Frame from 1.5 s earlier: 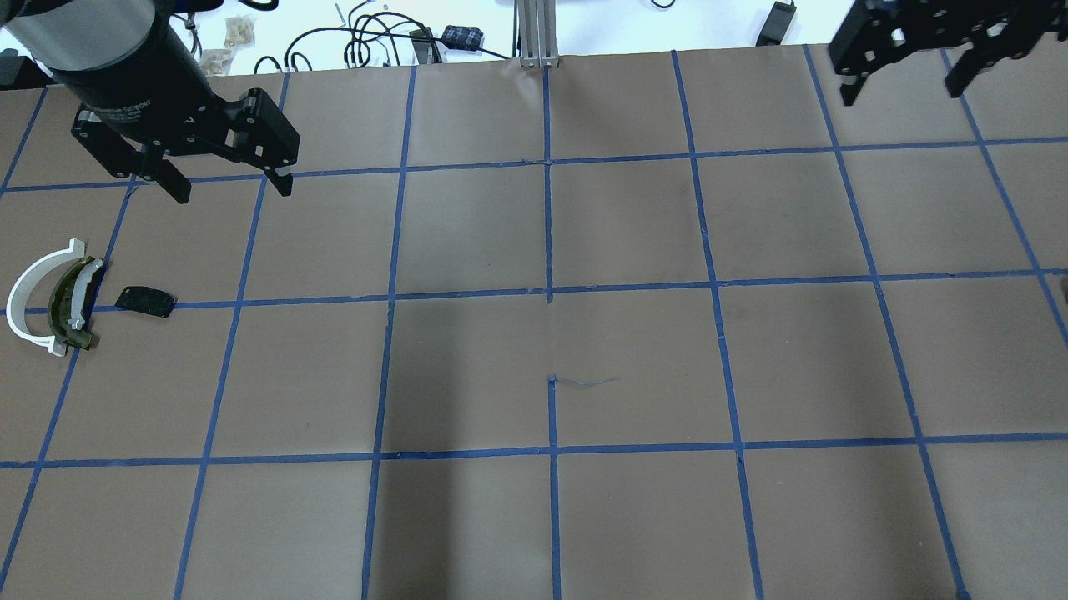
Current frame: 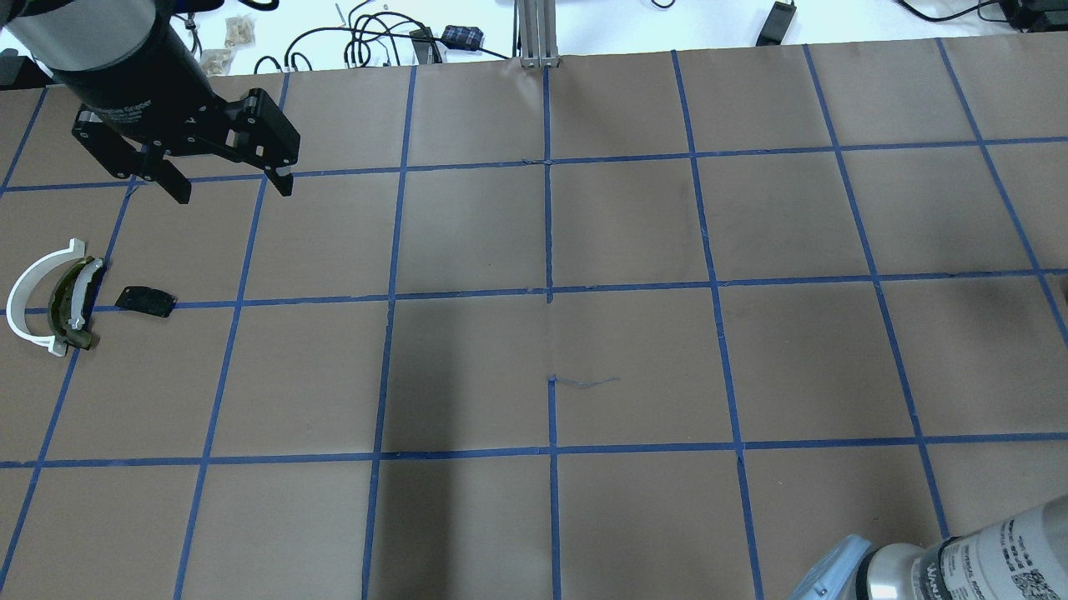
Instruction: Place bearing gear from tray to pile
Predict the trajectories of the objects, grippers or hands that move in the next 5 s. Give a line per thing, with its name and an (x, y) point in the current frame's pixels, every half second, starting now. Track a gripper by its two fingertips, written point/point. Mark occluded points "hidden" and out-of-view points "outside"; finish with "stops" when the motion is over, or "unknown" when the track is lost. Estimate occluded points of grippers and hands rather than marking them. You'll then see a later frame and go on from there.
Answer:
robot's right gripper: outside outside outside outside outside outside outside outside (954, 171)/(974, 164) (707, 221)/(726, 220) (589, 274)/(605, 274)

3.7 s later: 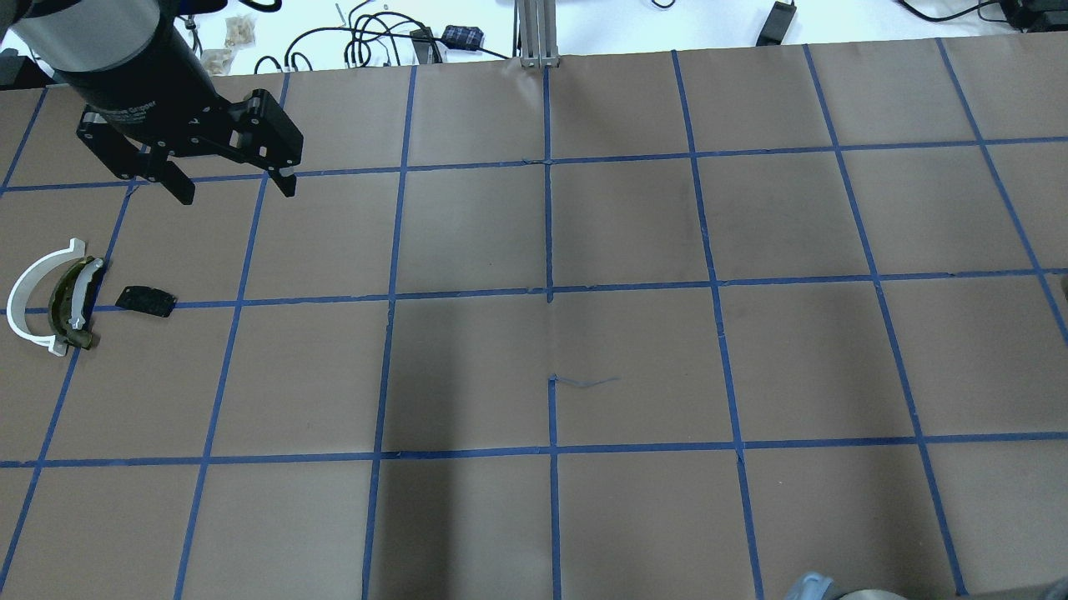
small black bearing gear: hidden hidden hidden (570, 281) (551, 292) (551, 293) (551, 293) (551, 293) (551, 293) (551, 293) (541, 282)
robot's left gripper: (196, 197)/(289, 189) (197, 198)/(289, 191) (197, 199)/(289, 191) (197, 199)/(289, 192) (197, 200)/(290, 193) (249, 217)/(334, 209) (433, 237)/(500, 224) (511, 287)/(570, 278) (522, 292)/(576, 284) (531, 298)/(568, 293) (533, 285)/(548, 284)
robot's right gripper: outside (834, 185)/(854, 180) (640, 243)/(658, 243) (566, 287)/(581, 288) (550, 291)/(573, 291) (615, 225)/(677, 221) (850, 186)/(922, 170) (1044, 218)/outside outside outside outside

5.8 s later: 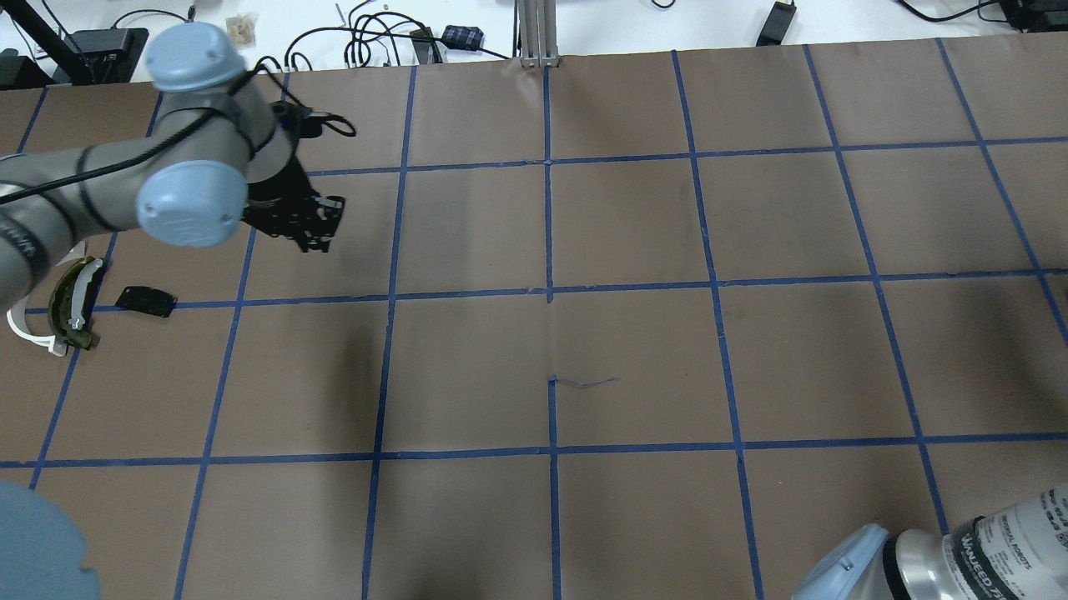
small black bearing gear: (314, 245) (258, 283) (202, 320) (160, 348) stops
small black bearing gear: hidden hidden hidden hidden hidden (909, 257) (749, 272) (590, 288) (558, 293) (548, 297) (544, 298)
robot's left gripper: (308, 248)/(324, 248) (164, 309)/(178, 309) (151, 344)/(165, 343) (143, 333)/(183, 328) (189, 278)/(241, 266) (283, 233)/(341, 214) (341, 232)/(396, 206) (354, 234)/(411, 208) (364, 242)/(422, 216) (381, 255)/(440, 231) (426, 275)/(486, 256)
robot's right gripper: outside outside outside outside outside (894, 248)/(913, 245) (705, 274)/(723, 273) (589, 291)/(604, 287) (551, 296)/(565, 291) (536, 282)/(580, 270) (611, 219)/(675, 208)

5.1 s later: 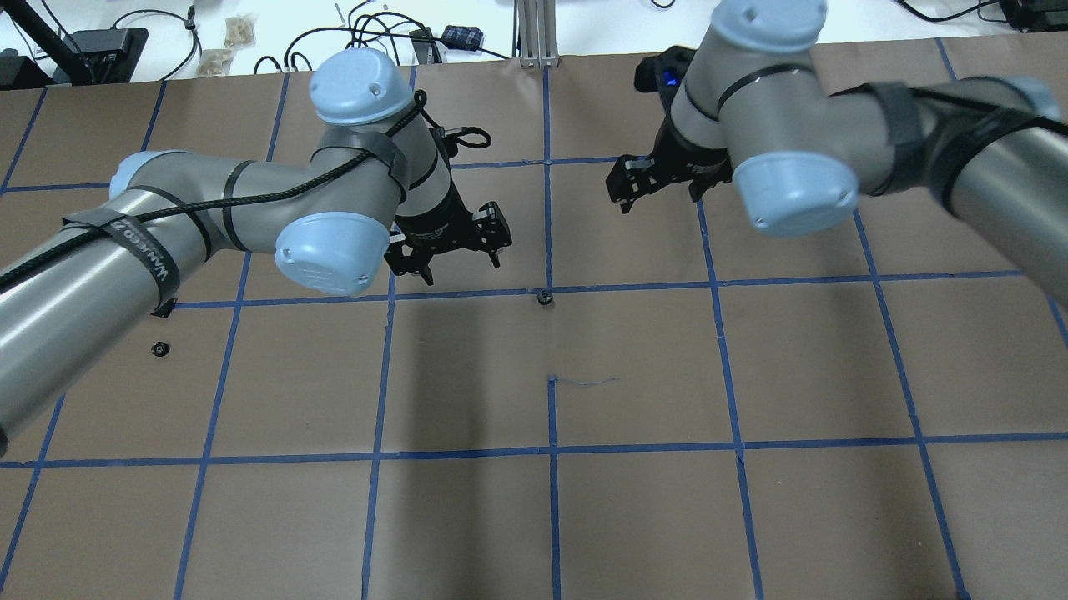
small black bearing gear: (544, 298) (544, 298) (544, 298) (544, 298) (544, 298) (543, 295) (505, 276) (340, 279) (218, 305) (173, 331) (185, 342)
robot's left gripper: (435, 278)/(495, 261) (501, 292)/(554, 281) (521, 306)/(572, 299) (521, 301)/(566, 295) (523, 299)/(563, 294) (536, 301)/(552, 299) (512, 279)/(528, 276) (342, 267)/(357, 265) (181, 319)/(195, 317) (171, 331)/(186, 330) (180, 342)/(194, 341)
robot's right gripper: (632, 207)/(697, 196) (718, 137)/(804, 131) (739, 122)/(835, 120) (734, 113)/(828, 109) (734, 147)/(826, 142) (733, 153)/(825, 148) stops

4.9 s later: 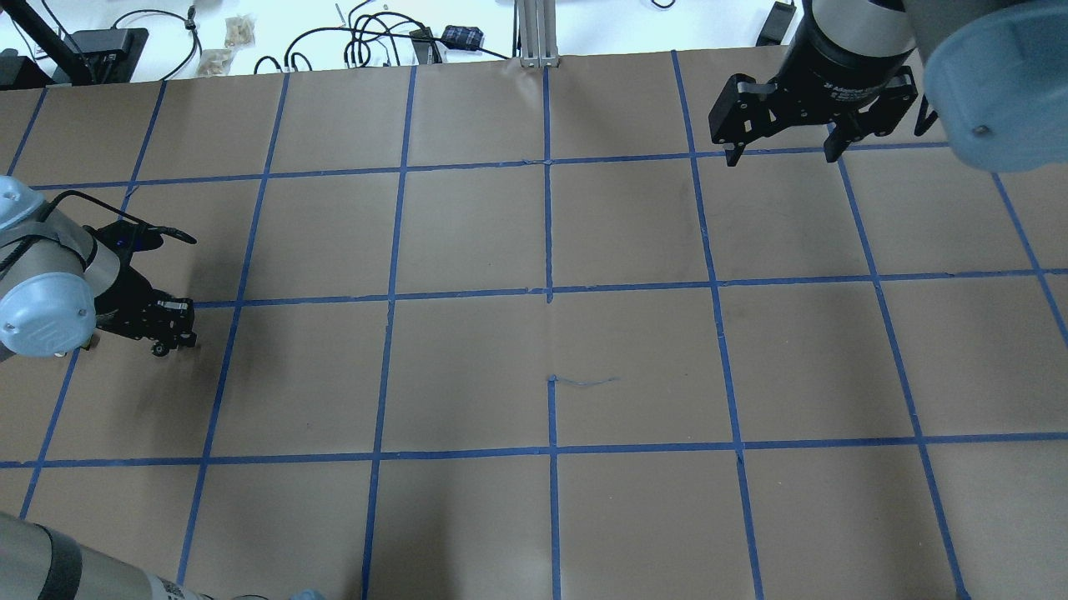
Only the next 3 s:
robot's left gripper: (180, 342)/(194, 340) (181, 343)/(195, 341) (160, 344)/(191, 341) (177, 284)/(234, 280) (249, 190)/(324, 186) (212, 188)/(299, 179) (203, 173)/(289, 160)

